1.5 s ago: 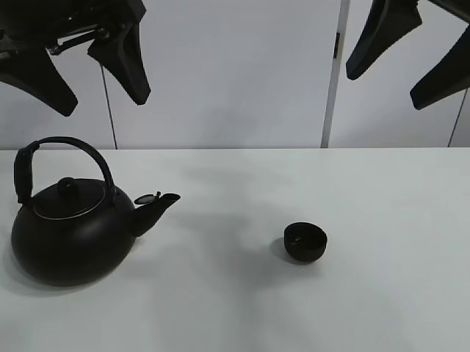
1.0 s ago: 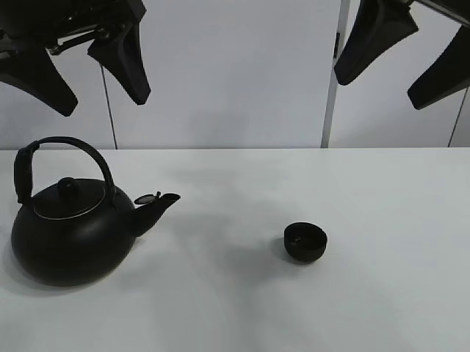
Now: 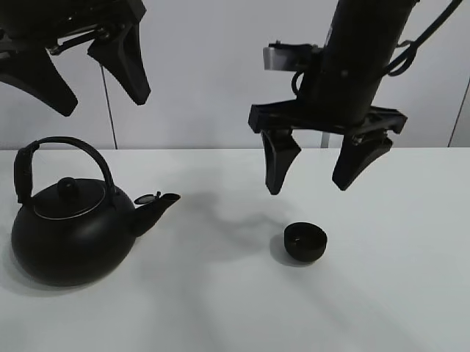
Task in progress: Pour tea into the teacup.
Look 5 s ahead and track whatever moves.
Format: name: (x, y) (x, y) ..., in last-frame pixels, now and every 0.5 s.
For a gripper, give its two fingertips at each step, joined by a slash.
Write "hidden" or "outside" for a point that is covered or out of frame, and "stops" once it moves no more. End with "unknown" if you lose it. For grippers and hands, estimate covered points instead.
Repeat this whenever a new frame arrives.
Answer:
small black teacup: (305, 242) (300, 242) (295, 243) (290, 243) (293, 245) (294, 246) (273, 247) (251, 248) (229, 249) stops
right gripper: (274, 193)/(342, 188) (271, 212)/(337, 205) (268, 230)/(333, 222) (265, 249)/(329, 238) (262, 251)/(327, 241) (272, 256)/(316, 250) (251, 257)/(295, 251) (229, 258)/(273, 252) (207, 260)/(251, 253) (204, 260)/(252, 252) (230, 230)/(279, 226)

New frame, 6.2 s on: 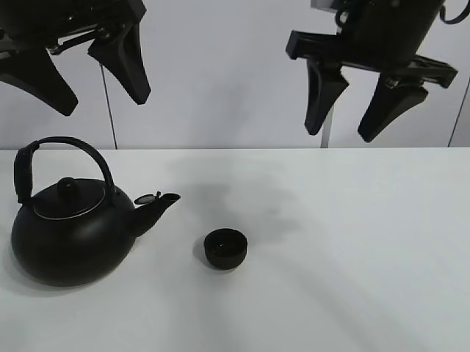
left gripper: (70, 113)/(142, 102) (70, 113)/(142, 102) (70, 113)/(142, 102) (70, 113)/(142, 102) (74, 107)/(146, 96) (75, 74)/(144, 65) (82, 47)/(120, 37) (77, 74)/(80, 60) (49, 132)/(58, 113) (32, 178)/(51, 148) (43, 194)/(53, 162)
right gripper: (312, 133)/(366, 139) (351, 108)/(407, 113) (358, 102)/(414, 106) (358, 102)/(414, 106) (358, 102)/(414, 106) (359, 102)/(415, 106) (361, 103)/(417, 106) (363, 103)/(419, 105) stops

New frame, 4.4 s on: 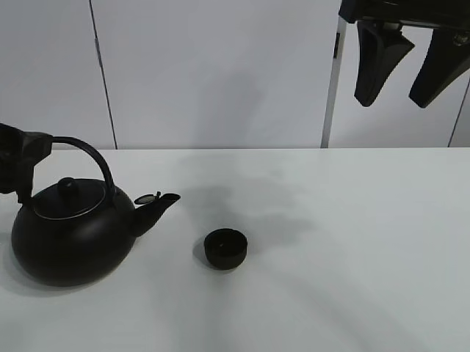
black teapot: (78, 223) (78, 223) (78, 223) (76, 214) (74, 204) (71, 195) (96, 163) (131, 173) (139, 175) (139, 188) (139, 201)
left gripper: (31, 175)/(50, 145) (42, 194)/(54, 162) (53, 198)/(48, 164) (49, 190)/(43, 155) (46, 183)/(38, 146) (43, 175)/(33, 137) (63, 128)/(53, 107) (96, 132)/(87, 114) (106, 129)/(90, 116) (116, 151)/(100, 129) (126, 173)/(109, 142)

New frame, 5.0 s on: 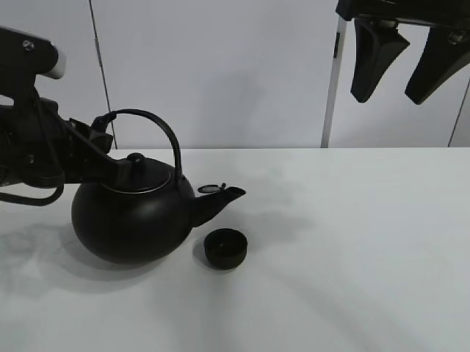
black teapot: (139, 202) (134, 196) (119, 200) (124, 204) (119, 213) (119, 214) (118, 217) (121, 208) (122, 195) (106, 203) (94, 210)
left gripper: (126, 175)/(110, 143) (123, 170)/(105, 137) (108, 175)/(87, 143) (110, 184)/(94, 144) (110, 194)/(95, 150) (114, 196)/(100, 151) (115, 199)/(100, 153) (115, 186)/(97, 147) (106, 167)/(84, 140) (85, 174)/(63, 149) (74, 183)/(53, 157)

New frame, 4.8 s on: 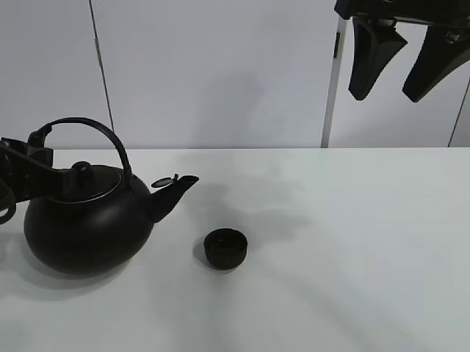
black teapot: (94, 210) (94, 212) (92, 223) (91, 232) (92, 234) (90, 238) (91, 240) stops
left gripper: (73, 182)/(52, 157) (75, 184)/(54, 157) (75, 194)/(54, 166) (75, 202)/(55, 174) (76, 203)/(55, 177) (70, 212)/(51, 182) (70, 210)/(56, 183) (72, 213)/(63, 189) (59, 193)/(56, 172) (26, 121)/(27, 104) (63, 100)/(92, 83)

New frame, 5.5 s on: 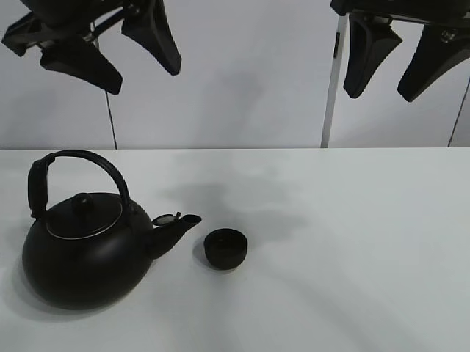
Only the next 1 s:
left gripper: (117, 91)/(176, 73) (98, 108)/(158, 91) (91, 111)/(151, 95)

